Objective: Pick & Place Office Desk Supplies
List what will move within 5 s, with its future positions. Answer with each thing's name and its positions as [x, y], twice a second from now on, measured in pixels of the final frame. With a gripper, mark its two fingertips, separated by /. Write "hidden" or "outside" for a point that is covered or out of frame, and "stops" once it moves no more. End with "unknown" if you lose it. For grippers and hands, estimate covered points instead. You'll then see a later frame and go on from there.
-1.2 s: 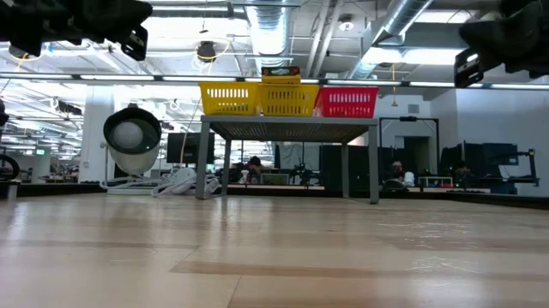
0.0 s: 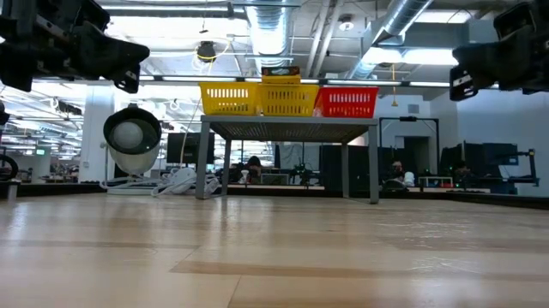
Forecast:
robot's left gripper: [149, 55]/[148, 55] [159, 50]/[158, 50] [157, 46]/[157, 46] [142, 54]/[142, 54] [148, 69]/[148, 69] [150, 67]/[150, 67] [150, 75]/[150, 75] [150, 79]/[150, 79] [150, 80]/[150, 80] [150, 71]/[150, 71] [150, 71]/[150, 71]
robot's right gripper: [453, 57]/[453, 57] [436, 59]/[436, 59] [434, 66]/[434, 66] [434, 68]/[434, 68] [434, 66]/[434, 66] [435, 51]/[435, 51] [434, 75]/[434, 75] [429, 83]/[429, 83] stops

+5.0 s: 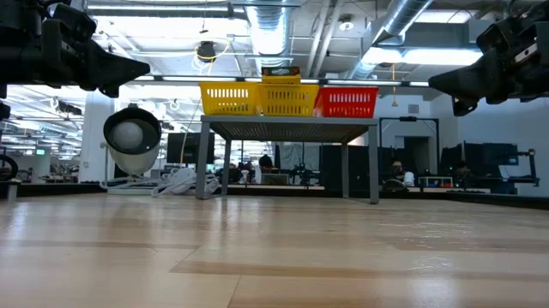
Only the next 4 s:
robot's left gripper: [150, 71]/[150, 71] [150, 71]/[150, 70] [150, 71]/[150, 70] [150, 70]/[150, 70] [152, 82]/[152, 82] [154, 102]/[154, 102] stops

